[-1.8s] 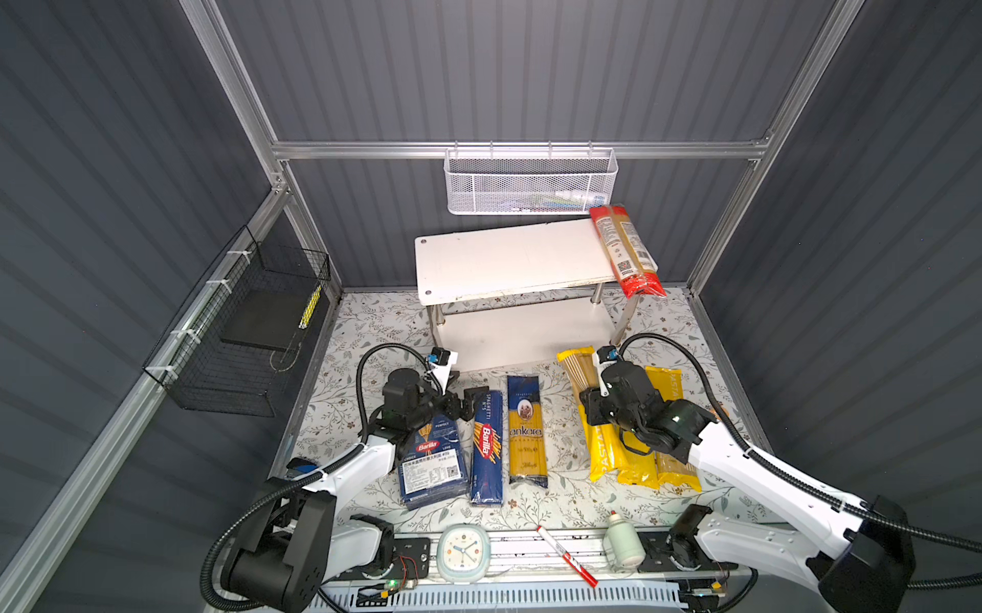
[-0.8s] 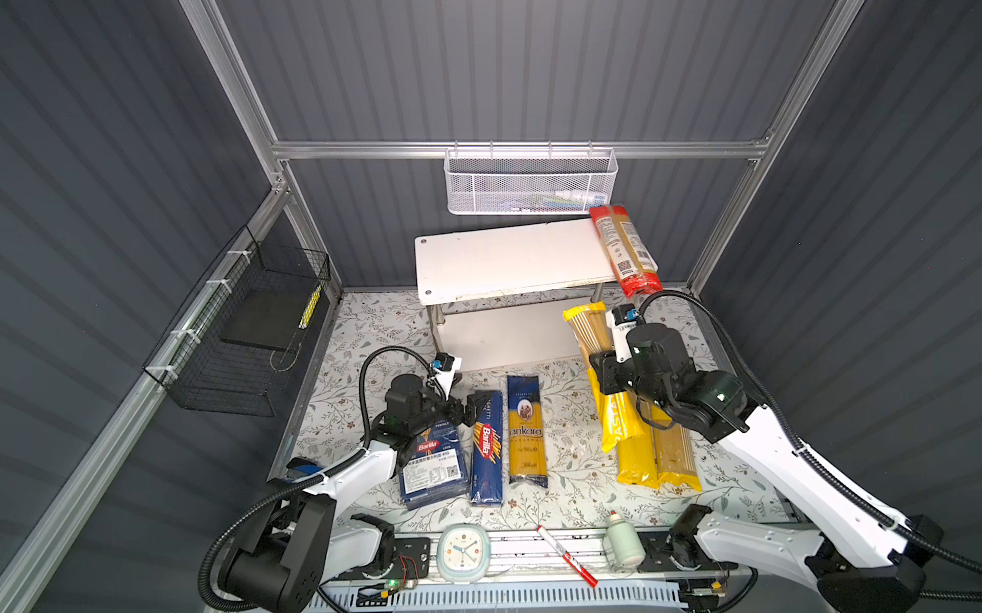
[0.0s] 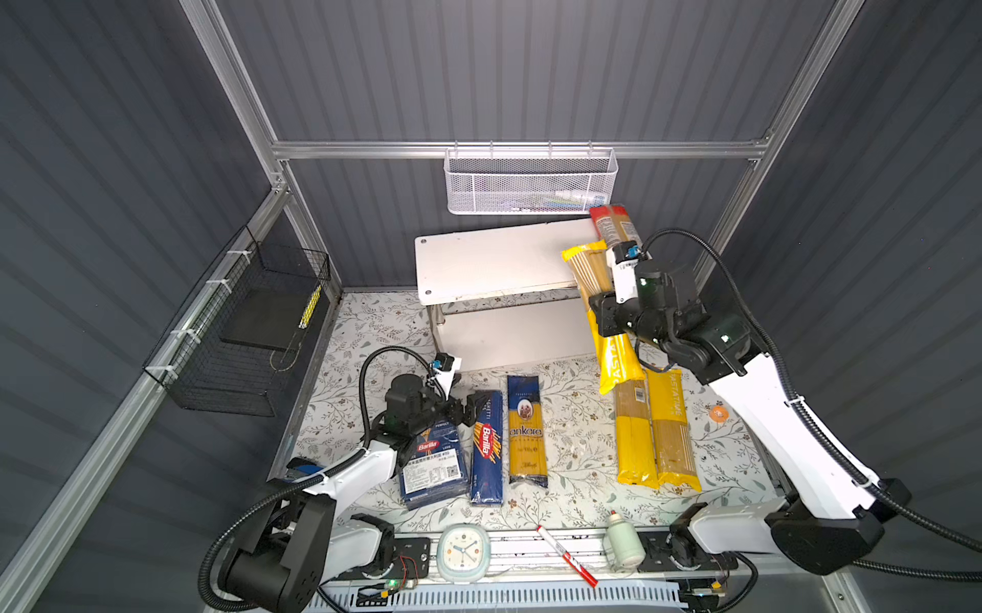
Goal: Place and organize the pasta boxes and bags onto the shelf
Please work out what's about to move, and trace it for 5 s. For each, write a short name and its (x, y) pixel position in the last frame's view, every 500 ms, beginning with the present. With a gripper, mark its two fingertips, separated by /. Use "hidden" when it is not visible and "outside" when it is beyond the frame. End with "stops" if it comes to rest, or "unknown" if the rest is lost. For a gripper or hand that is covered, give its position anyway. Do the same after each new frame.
yellow spaghetti bag: (605, 317) (606, 285) (597, 251) (592, 245) (591, 244) (590, 244) (588, 249) stops
right gripper: (591, 302)/(615, 305) (594, 271)/(618, 274) (585, 238)/(609, 241) (582, 231)/(606, 234) (580, 230)/(604, 233) (578, 228)/(603, 231) (576, 220)/(604, 223) (581, 225)/(605, 242) (586, 266)/(605, 299) (583, 305)/(605, 336) (572, 298)/(593, 326)

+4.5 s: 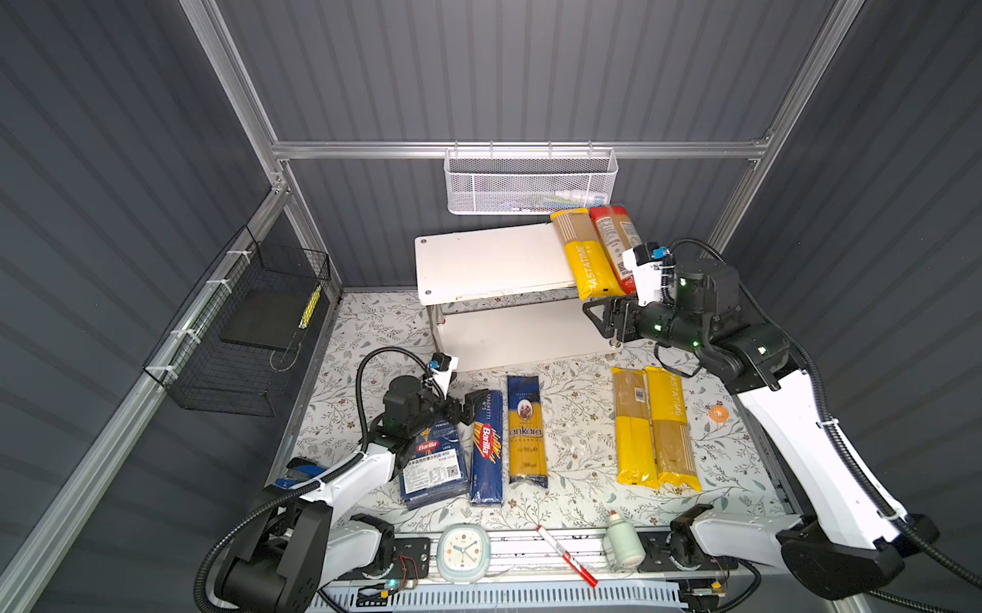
right gripper: (583, 305)/(605, 336) (572, 298)/(593, 326) (569, 292)/(590, 318) (580, 324)/(603, 351) (597, 395)/(615, 420) (606, 393)/(607, 415) (609, 386)/(602, 408) (605, 383)/(597, 405) (599, 380)/(591, 403) (602, 385)/(594, 407) (604, 391)/(597, 412)

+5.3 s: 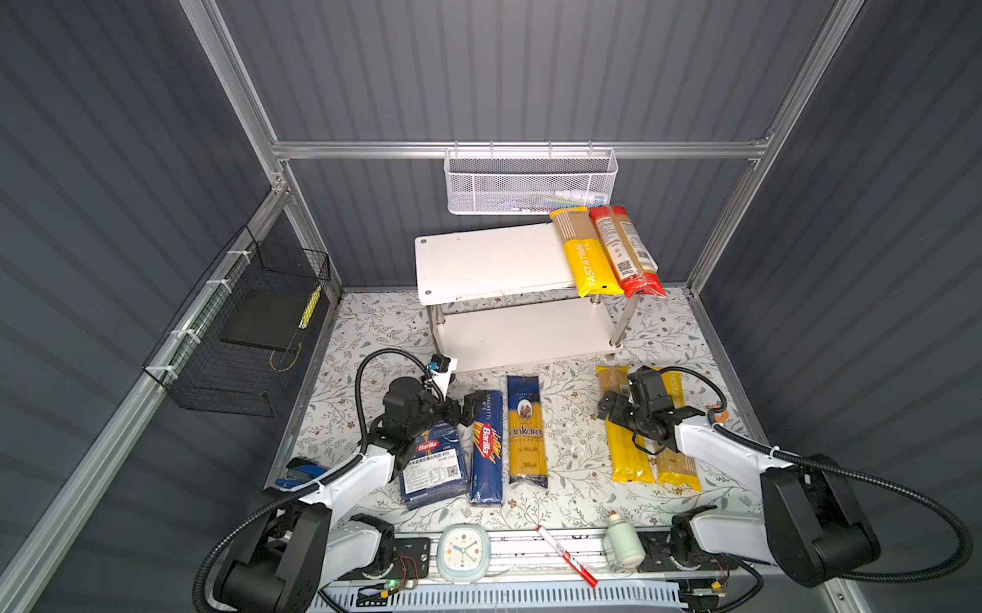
yellow spaghetti bag with barcode: (623, 423) (613, 423) (611, 423) (601, 425) stops
right gripper: (606, 394)/(598, 415) (603, 387)/(595, 410) (590, 376)/(585, 399) (569, 389)/(571, 412) (577, 403)/(579, 427) (580, 411)/(582, 437) (574, 405)/(578, 431) (572, 403)/(577, 430) (574, 403)/(581, 429) (580, 403)/(587, 428) (584, 403)/(592, 426)

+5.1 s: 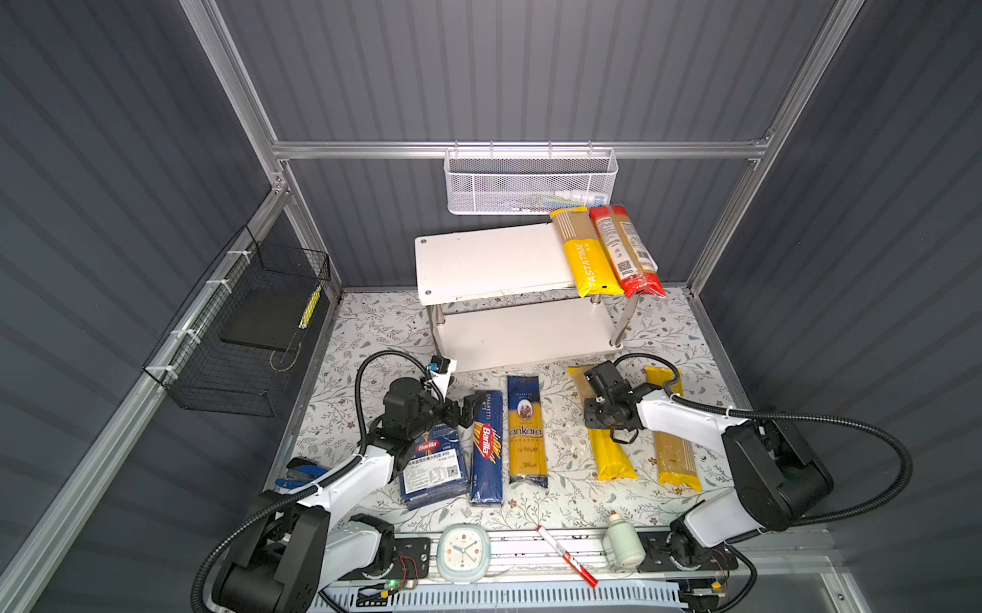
yellow spaghetti bag with barcode: (603, 421) (598, 415) (592, 411) (584, 401) (581, 382) (570, 364) (563, 330) (556, 294) (554, 278) (553, 264) (552, 256)
right gripper: (585, 403)/(592, 426) (589, 397)/(597, 420) (582, 400)/(598, 417) (573, 393)/(595, 410) (570, 376)/(593, 395) (559, 358)/(584, 378) (553, 326)/(576, 346) (545, 285)/(568, 300) (544, 269)/(567, 283) (542, 255)/(565, 268) (542, 246)/(565, 258)

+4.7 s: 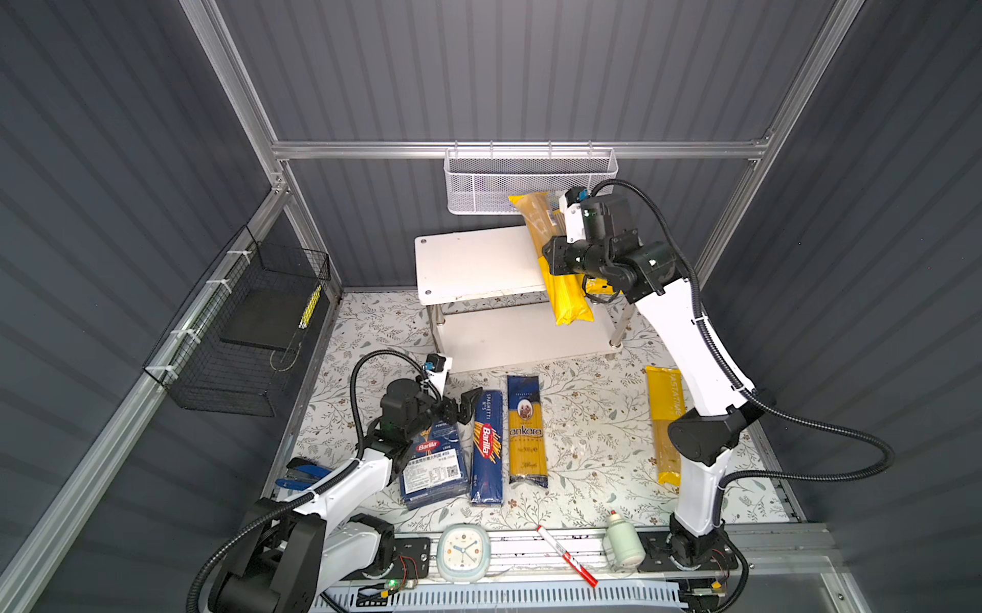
right gripper: (542, 248)/(565, 261) (543, 239)/(564, 254) (541, 229)/(557, 254) (558, 271)/(576, 304) (565, 309)/(584, 344) (556, 311)/(575, 344) (551, 300)/(569, 332) (573, 323)/(595, 357) (597, 380)/(614, 413) (624, 395)/(624, 421) (646, 392)/(636, 412)

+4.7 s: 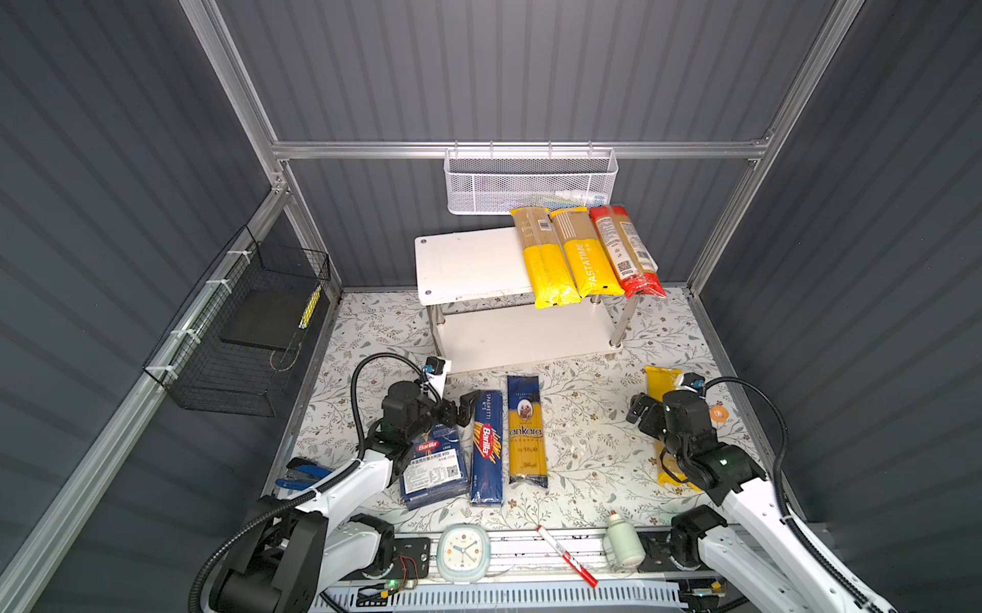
yellow spaghetti bag: (671, 428) (671, 428) (671, 428) (659, 424) (644, 429) (628, 427) (621, 426) (618, 426) stops
right gripper: (635, 397)/(628, 420) (653, 389)/(642, 407) (672, 380)/(657, 395) (663, 375)/(647, 387) (654, 386)/(637, 400) (633, 394)/(617, 410) (619, 387)/(607, 407) (608, 377)/(600, 400) (588, 389)/(582, 412) (606, 383)/(598, 406) (599, 392)/(595, 415)

